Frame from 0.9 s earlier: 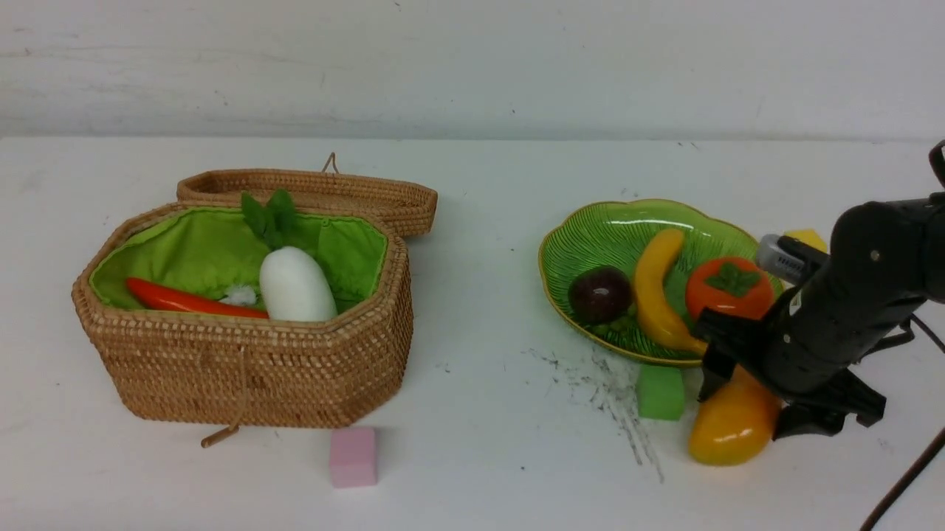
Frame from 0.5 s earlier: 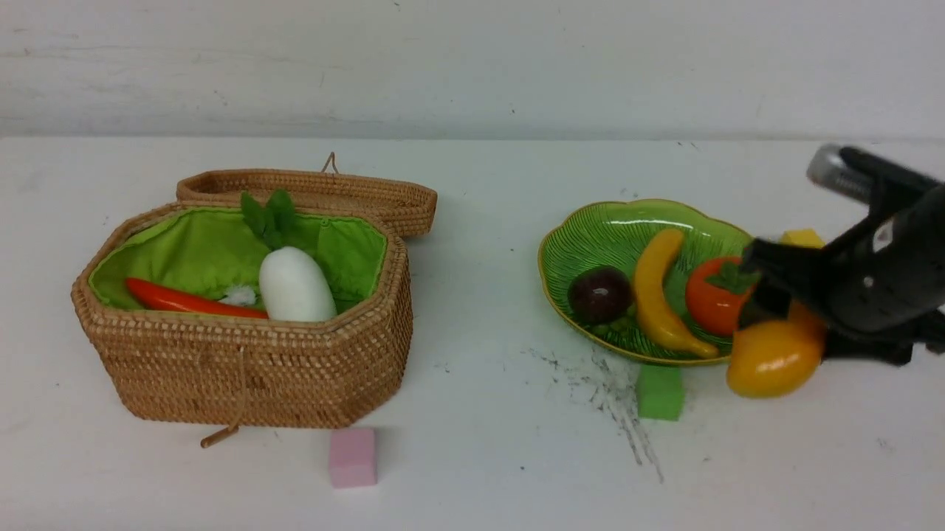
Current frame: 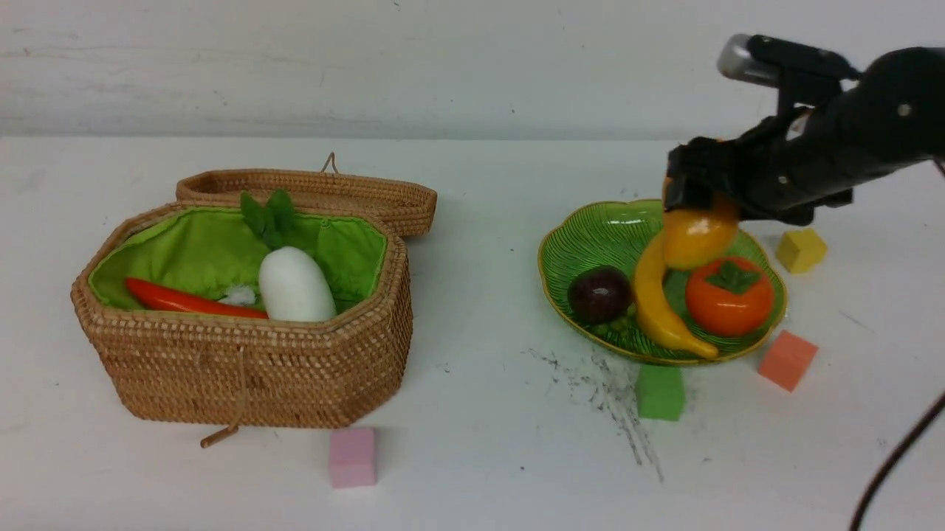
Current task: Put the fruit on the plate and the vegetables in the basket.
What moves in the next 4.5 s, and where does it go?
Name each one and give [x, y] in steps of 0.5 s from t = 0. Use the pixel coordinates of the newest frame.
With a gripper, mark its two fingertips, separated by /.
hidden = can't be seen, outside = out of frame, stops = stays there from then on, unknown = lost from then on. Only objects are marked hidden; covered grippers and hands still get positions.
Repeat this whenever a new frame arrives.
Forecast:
orange-yellow mango: [698, 227] [616, 215] [608, 246] stops
robot's right gripper: [665, 196]/[725, 206] [599, 190]/[646, 214] [619, 156]/[676, 172] [842, 171]/[842, 171] outside outside outside stops

